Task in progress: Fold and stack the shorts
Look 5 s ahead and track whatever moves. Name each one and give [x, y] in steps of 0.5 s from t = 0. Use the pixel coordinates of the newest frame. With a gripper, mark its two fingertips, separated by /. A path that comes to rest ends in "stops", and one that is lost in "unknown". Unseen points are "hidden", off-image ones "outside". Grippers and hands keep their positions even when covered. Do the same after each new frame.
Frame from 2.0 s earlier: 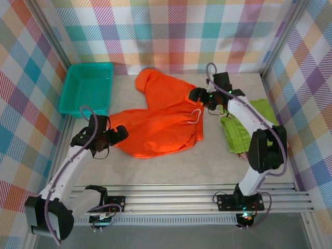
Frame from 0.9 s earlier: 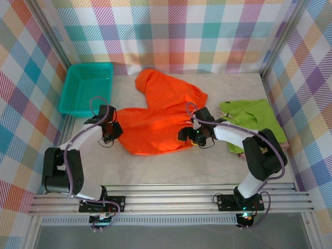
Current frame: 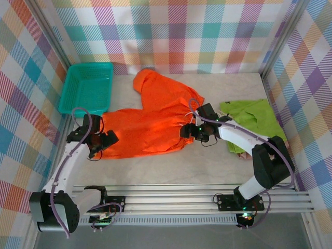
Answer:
orange shorts: [156, 118] [156, 118] [156, 118] [156, 117] [156, 116] [156, 116] [155, 114] [155, 108] [153, 93] [147, 71] [150, 48]
robot's left gripper: [97, 150]/[113, 140] [98, 157]/[106, 146] [100, 158]/[107, 149] [102, 151]/[103, 149] [100, 144]/[100, 143] [101, 144]/[101, 144] [101, 144]/[101, 144] [92, 117]/[92, 117] [75, 69]/[75, 68] [70, 33]/[70, 33] [57, 14]/[57, 13]
robot's right gripper: [182, 135]/[194, 137] [183, 137]/[194, 140] [183, 137]/[195, 140] [186, 139]/[196, 143] [190, 138]/[196, 143] [188, 138]/[194, 144] [189, 138]/[189, 138] [199, 106]/[199, 106] [198, 68]/[198, 69] [186, 30]/[186, 30] [206, 15]/[206, 15]

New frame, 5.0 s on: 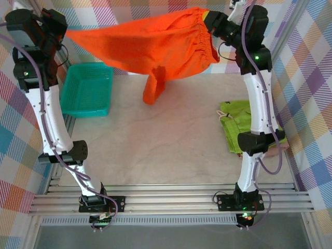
orange shorts: [150, 48] [196, 92] [198, 101] [198, 101] [198, 101] [198, 102] [198, 102] [197, 101] [179, 83] [172, 93] [173, 122]
robot's left gripper: [57, 14]/[57, 14] [90, 72]/[97, 65] [146, 114]/[157, 108] [163, 102]/[172, 97] [166, 108]/[173, 104] [169, 107]/[175, 103] [172, 105]/[174, 103] [167, 92]/[168, 92] [114, 35]/[114, 35] [102, 43]/[102, 43] [132, 97]/[132, 97]
robot's right gripper: [206, 15]/[206, 15] [207, 78]/[208, 78] [217, 116]/[217, 116] [217, 116]/[218, 117] [217, 117]/[217, 117] [217, 119]/[217, 119] [217, 119]/[217, 119] [218, 116]/[218, 116] [224, 80]/[225, 80] [219, 81]/[219, 81] [200, 110]/[201, 110]

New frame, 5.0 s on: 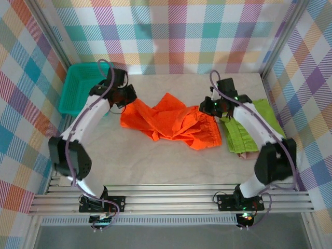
orange shorts: [173, 122] [162, 73] [157, 90] [152, 106] [149, 118] [149, 125] [150, 130] [157, 124] [159, 122] stops
robot's left gripper: [132, 97]/[132, 97] [118, 40]/[118, 40] [94, 44]/[94, 44] [111, 104]/[111, 104] [97, 101]/[98, 101] [98, 110]/[98, 110] [97, 117]/[97, 117] [103, 126]/[104, 125] [110, 134]/[110, 134] stops
robot's right gripper: [200, 109]/[201, 109] [185, 43]/[186, 43] [198, 52]/[199, 52] [201, 105]/[201, 105] [190, 153]/[190, 153] [178, 149]/[192, 151] [178, 128]/[192, 134] [188, 112]/[201, 118] [194, 117]/[206, 124] [199, 149]/[207, 158] [195, 152]/[201, 159]

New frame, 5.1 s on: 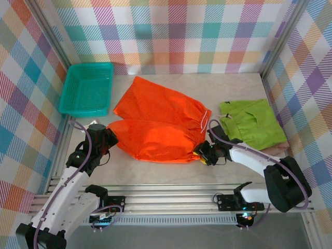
orange shorts: [159, 122] [158, 119] [154, 117] [153, 119] [158, 121] [160, 119] [161, 117] [161, 117] [160, 120] [157, 129] [153, 134]
robot's left gripper: [112, 134]/[112, 134] [109, 132]/[109, 132] [90, 114]/[90, 114] [94, 110]/[94, 110] [114, 94]/[114, 94] [126, 83]/[126, 83] [117, 83]/[129, 75] [127, 112]/[140, 102] [123, 132]/[136, 123] [112, 147]/[126, 136] [115, 133]/[129, 122]
robot's right gripper: [195, 153]/[200, 159] [199, 151]/[199, 151] [209, 138]/[209, 138] [211, 140]/[211, 141] [210, 131]/[211, 131] [212, 121]/[213, 123] [211, 97]/[217, 109] [188, 101]/[197, 113] [191, 109]/[200, 119] [184, 119]/[195, 129] [186, 110]/[198, 120]

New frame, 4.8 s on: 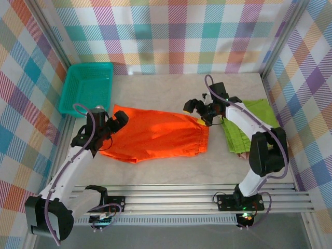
orange shorts: [153, 134] [153, 134] [153, 133] [153, 134] [154, 133] [154, 132] [154, 131] [153, 130] [162, 127] [182, 123] [187, 122]
robot's left gripper: [110, 128]/[124, 117] [114, 151]/[128, 140] [112, 148]/[126, 137] [134, 133]/[148, 124] [134, 147]/[148, 139] [134, 146]/[148, 137] [134, 146]/[148, 137] [134, 145]/[148, 137] [128, 145]/[143, 137] [125, 144]/[140, 136] [139, 142]/[151, 137]
robot's right gripper: [185, 111]/[198, 120] [189, 114]/[201, 124] [190, 111]/[202, 121] [201, 126]/[213, 135] [198, 134]/[208, 143] [198, 135]/[207, 143] [192, 136]/[200, 144] [194, 139]/[196, 141] [201, 127]/[202, 127] [220, 110]/[222, 109] [215, 101]/[216, 101]

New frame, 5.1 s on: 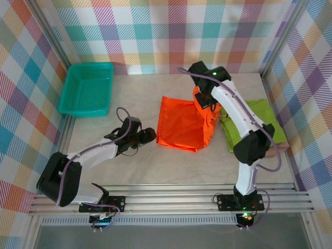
orange shorts: [187, 122] [185, 124] [185, 127] [182, 129] [181, 129] [181, 128] [178, 127] [179, 127] [179, 127] [177, 128] [176, 128]
robot's left gripper: [143, 140]/[154, 135] [160, 142]/[163, 141] [167, 146]/[167, 146] [153, 150]/[165, 144] [159, 117]/[172, 108] [168, 122]/[179, 112] [163, 118]/[174, 108] [164, 124]/[175, 114] [160, 136]/[170, 127] [156, 139]/[167, 130] [153, 125]/[166, 118]
robot's right gripper: [210, 102]/[211, 101] [197, 105]/[198, 104] [180, 118]/[181, 118] [154, 118]/[170, 118] [179, 119]/[193, 127] [180, 135]/[192, 144] [181, 140]/[192, 149] [189, 108]/[200, 117] [181, 99]/[190, 110] [179, 103]/[188, 114] [187, 97]/[200, 103]

